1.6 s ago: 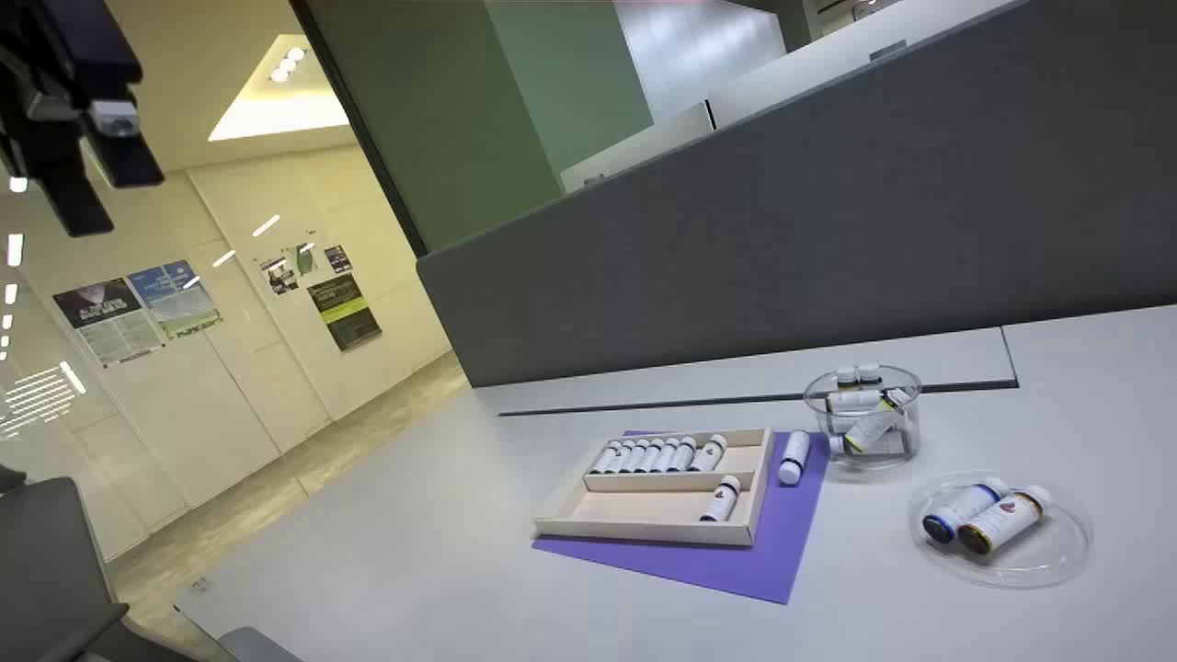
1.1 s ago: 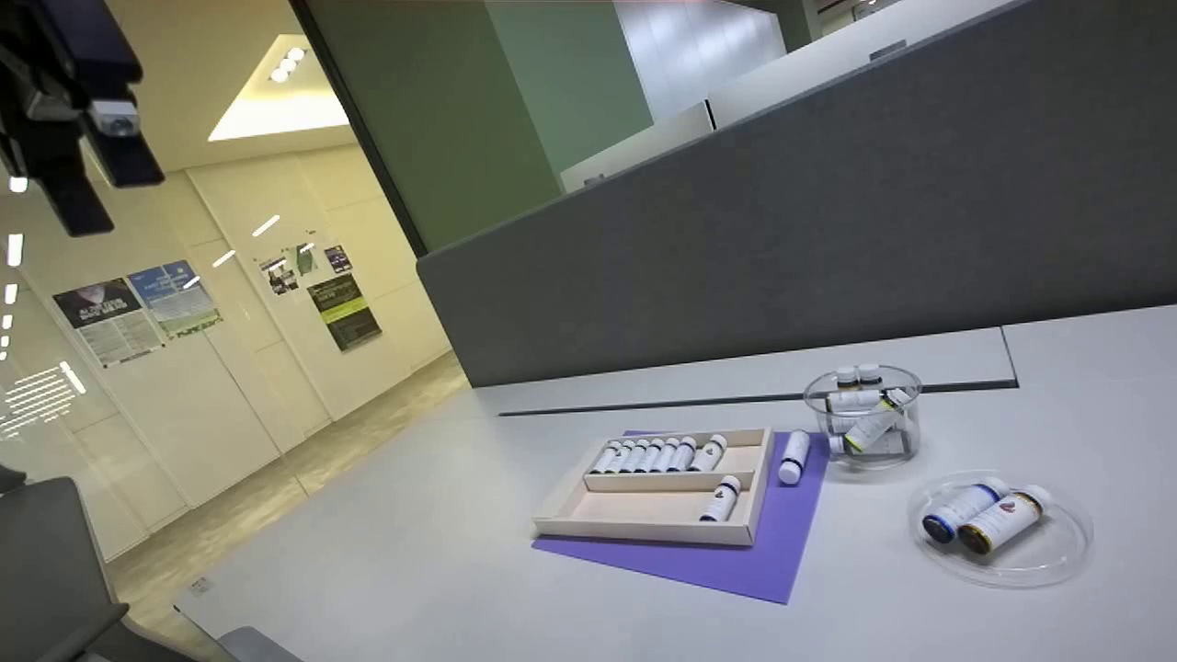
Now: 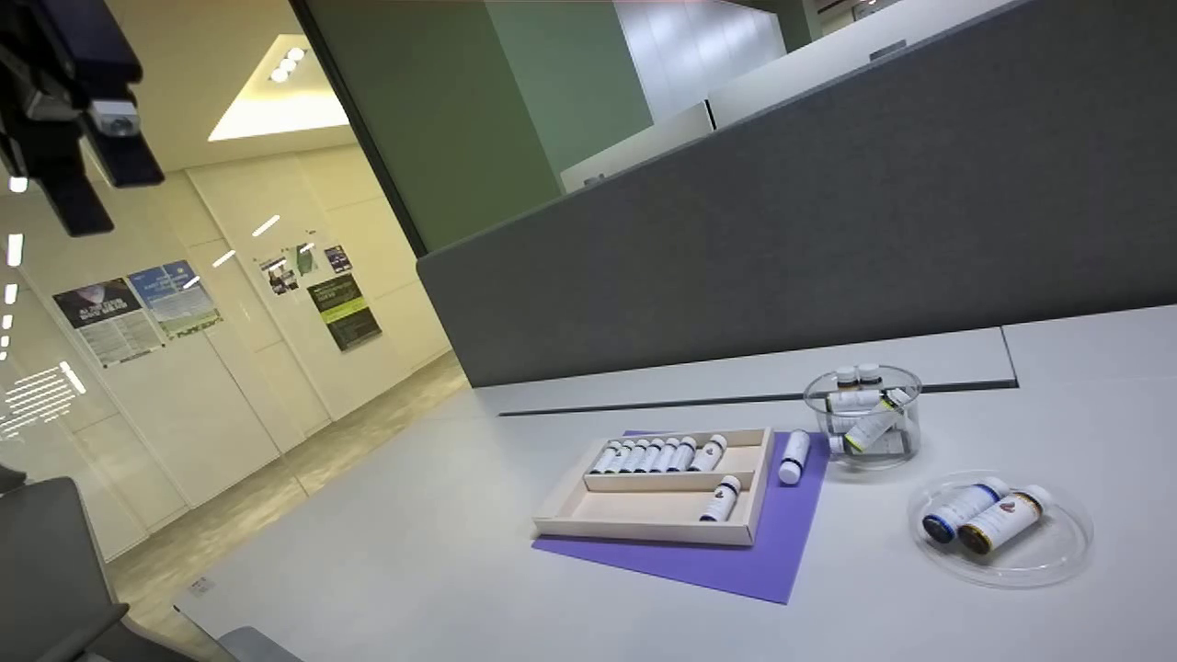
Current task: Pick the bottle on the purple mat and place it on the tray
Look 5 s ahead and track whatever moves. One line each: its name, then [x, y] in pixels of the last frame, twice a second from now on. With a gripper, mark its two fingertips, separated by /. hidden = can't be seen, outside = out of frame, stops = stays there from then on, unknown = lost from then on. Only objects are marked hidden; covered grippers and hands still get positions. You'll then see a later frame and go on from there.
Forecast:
gripper: [144, 180]/[96, 226] [144, 180]/[96, 226] [144, 180]/[96, 226] [144, 180]/[96, 226] [144, 180]/[96, 226] [239, 185]/[187, 232] [462, 278]/[397, 306] [582, 282]/[517, 300] [581, 281]/[517, 299] [601, 287]/[536, 303] [686, 310]/[614, 324]

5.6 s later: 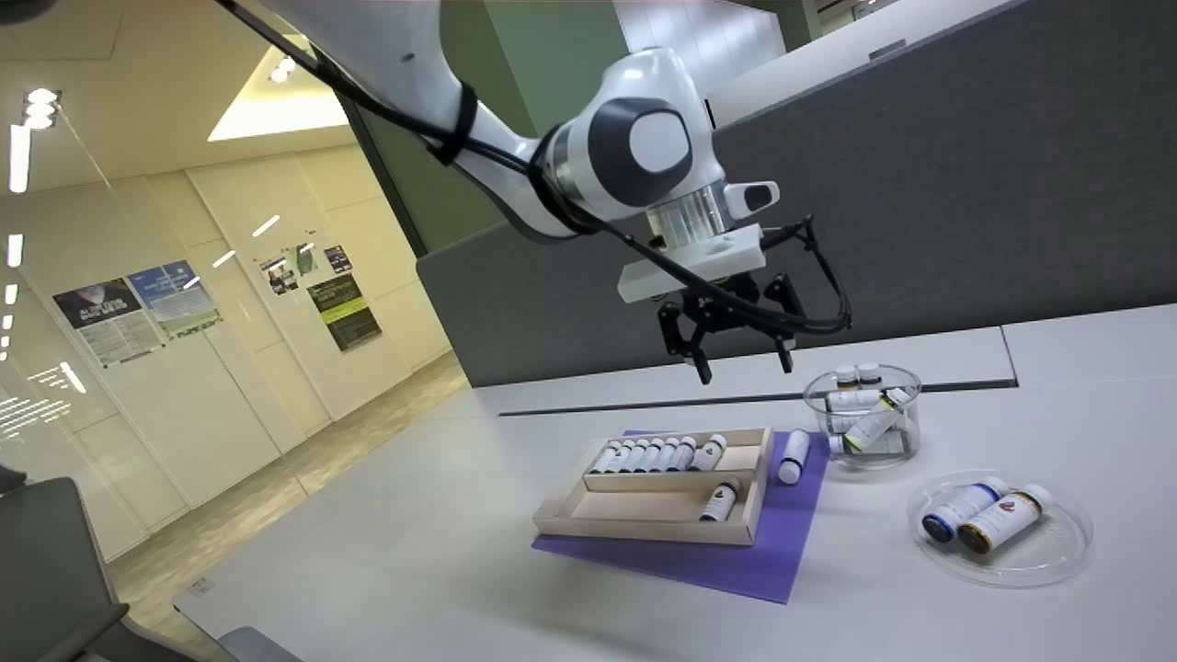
small white bottle: [794, 458] [794, 458] [794, 458] [794, 458] [794, 458] [794, 458] [794, 458] [795, 458] [800, 456] [800, 453] [772, 426]
clear plastic cup of bottles: [864, 416] [864, 416] [864, 416] [864, 416] [864, 416] [879, 408] [892, 401] stops
gripper: [786, 368]/[711, 380] [804, 394]/[731, 402] [790, 403]/[718, 406] [792, 436]/[719, 434] [798, 447]/[726, 445] [828, 430]/[753, 433] [860, 429]/[781, 432] [858, 446]/[779, 448] [845, 465]/[788, 467] [823, 467]/[806, 468] [789, 434]/[773, 434]

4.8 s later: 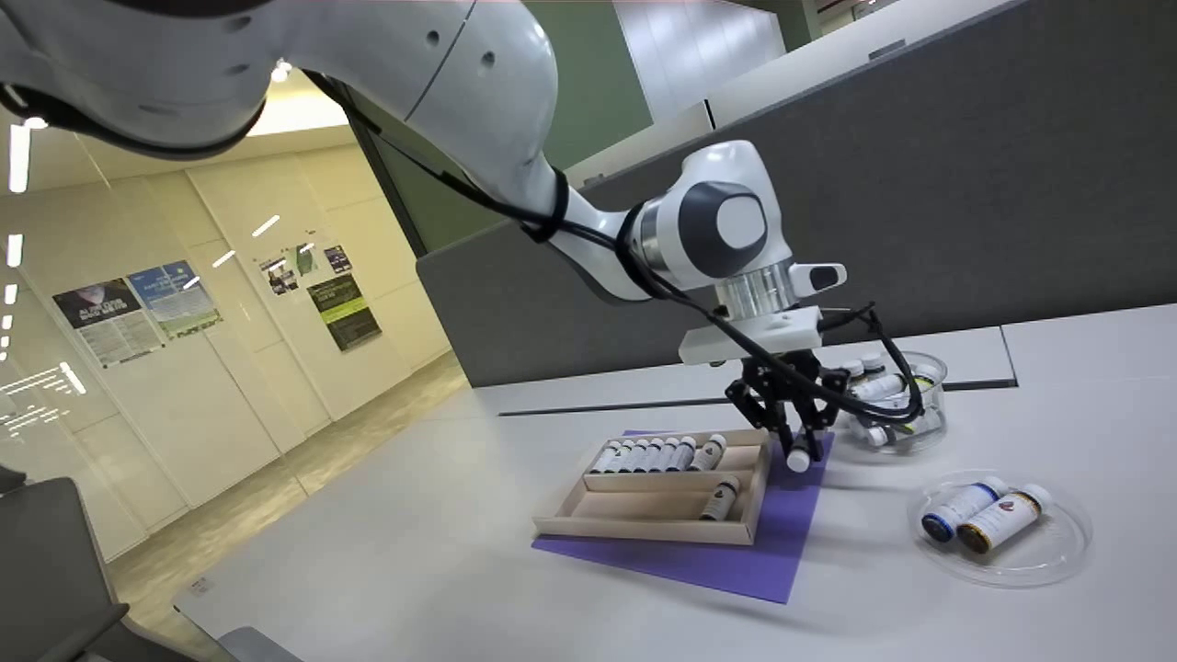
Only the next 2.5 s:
small white bottle: [800, 451] [729, 390] [699, 407] [703, 431] [713, 449] [723, 449]
gripper: [815, 458]/[798, 458] [744, 399]/[728, 400] [710, 416]/[695, 416] [718, 444]/[703, 443] [727, 455]/[711, 455] [736, 455]/[721, 456]

